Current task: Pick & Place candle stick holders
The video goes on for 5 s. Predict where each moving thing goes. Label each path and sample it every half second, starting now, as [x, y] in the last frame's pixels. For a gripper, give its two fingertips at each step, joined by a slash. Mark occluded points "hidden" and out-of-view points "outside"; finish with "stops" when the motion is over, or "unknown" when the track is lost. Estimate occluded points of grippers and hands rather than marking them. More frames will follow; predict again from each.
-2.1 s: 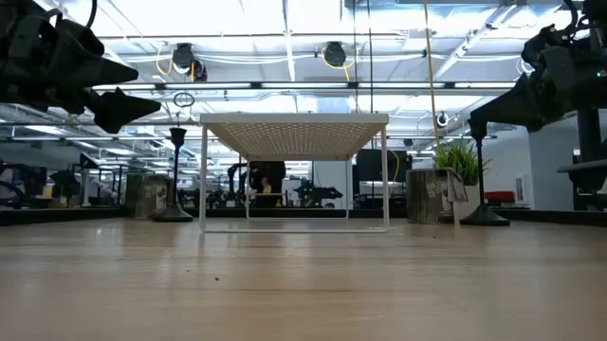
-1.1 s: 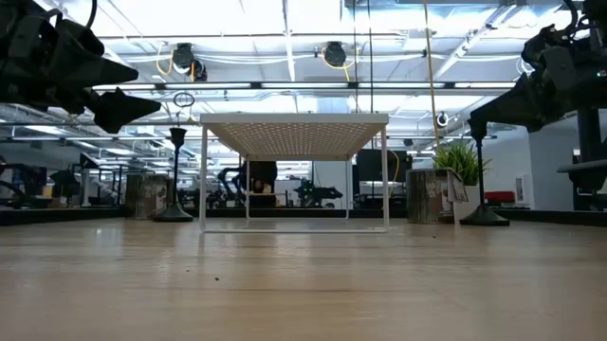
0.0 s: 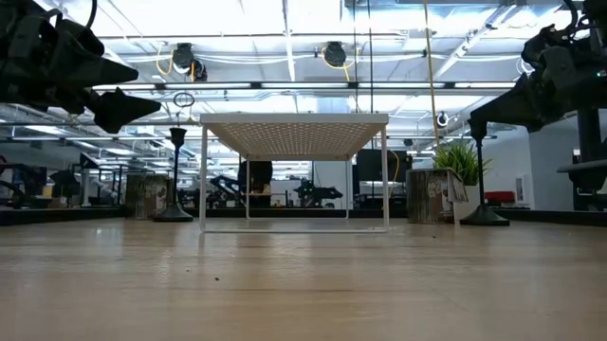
robot's left gripper: [159, 106]/[135, 75] [161, 107]/[141, 80] [162, 107]/[146, 87] [162, 108]/[147, 87] [162, 110]/[147, 83] [160, 117]/[150, 76] [163, 97]/[150, 48] [169, 47]/outside [175, 64]/[196, 37] [159, 108]/[188, 92] [167, 114]/[196, 100]

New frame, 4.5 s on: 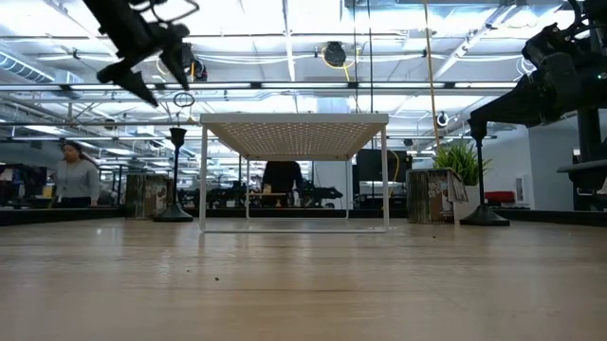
robot's left gripper: [159, 108]/[188, 92] [167, 114]/[196, 100] [178, 111]/[205, 91] [152, 116]/[180, 103] [154, 110]/[182, 100] [156, 151]/[186, 149] [164, 167]/[192, 167] [171, 166]/[197, 168] [176, 177]/[203, 179] [177, 180]/[201, 182] [183, 180]/[192, 181]

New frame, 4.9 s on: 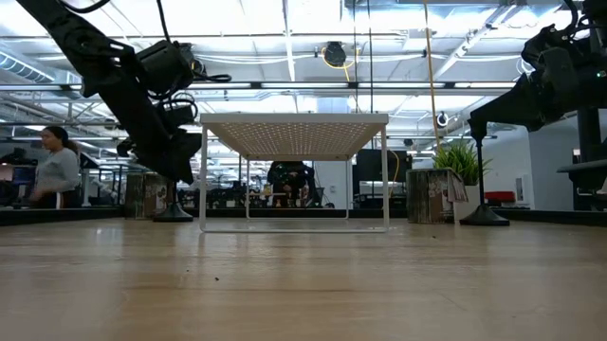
black candlestick holder: [175, 175] [178, 175] [182, 163] [187, 125] [196, 88] [223, 64] [262, 46] [285, 29] [290, 15] [291, 10] [293, 8]
robot's left gripper: [182, 181]/[194, 182] [189, 181]/[190, 181] [193, 170]/[193, 170] [192, 131]/[192, 130] [202, 82]/[203, 81] [228, 66]/[229, 66] [270, 41]/[271, 40] [292, 17]/[293, 16] [294, 6]/[295, 5] outside outside
robot's right gripper: [474, 121]/[474, 121] [474, 121]/[474, 121] [474, 121]/[474, 121] [474, 121]/[474, 121] [470, 105]/[470, 105] [468, 84]/[468, 84] [457, 45]/[457, 45] [421, 23]/[421, 23] [393, 5]/[393, 5] [353, 10]/[353, 10] [324, 4]/[327, 9]

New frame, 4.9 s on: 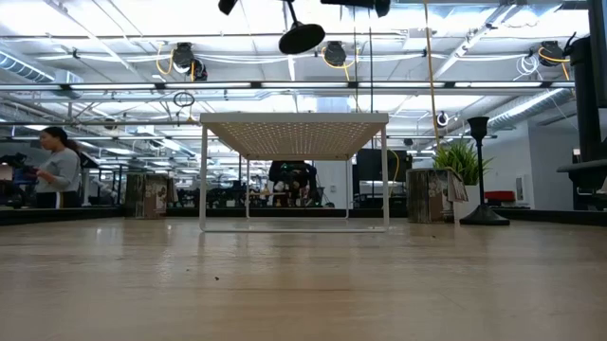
black candlestick holder: [291, 8] [302, 8] [313, 8] [317, 8] [317, 9] [319, 16] [321, 43] [321, 79] [328, 99] stops
robot's left gripper: outside outside outside outside outside [306, 12]/outside [246, 49]/[257, 31] [227, 83]/[240, 71] [217, 72]/[229, 55] [221, 71]/[230, 48] [221, 71]/[230, 49]
robot's right gripper: outside/[328, 2] [316, 11]/[321, 25] [318, 20]/[323, 31] [319, 20]/[320, 23] [319, 20]/[319, 21] [321, 28]/[321, 28] [322, 50]/[323, 51] [320, 102]/[320, 102] [332, 121]/[333, 121] stops

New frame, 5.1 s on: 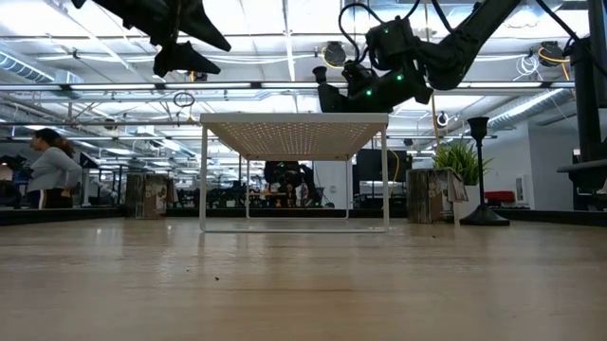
robot's right gripper: [328, 122]/[329, 122] [328, 122]/[330, 123] [324, 121]/[327, 123] [319, 119]/[329, 124] [329, 112]/[342, 116] [352, 73]/[362, 79] [395, 55]/[397, 60] [451, 68]/[445, 77] [512, 102]/[513, 109] [513, 158]/[524, 160] [500, 165]/[517, 168]

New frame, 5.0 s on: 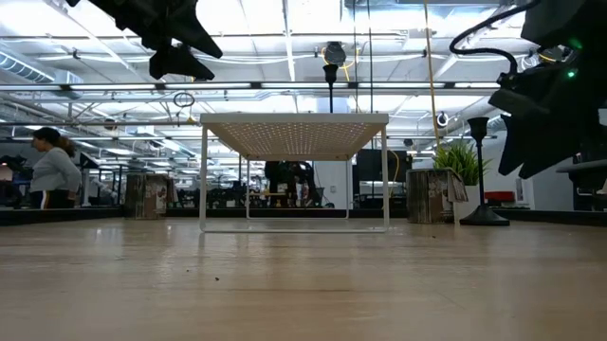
black candlestick holder: [482, 172] [482, 172] [482, 172] [482, 172] [483, 172] [489, 172] [494, 172] [495, 157] [475, 110] [432, 55] [388, 52]
robot's right gripper: [500, 165]/[517, 168] [488, 174]/[507, 179] [482, 164]/[501, 169] [470, 168]/[489, 174] [472, 181]/[492, 187] [477, 189]/[494, 195] [486, 192]/[487, 192] [472, 182]/[473, 183] [462, 135]/[462, 135] [426, 76]/[427, 76] [369, 69]/[369, 70]

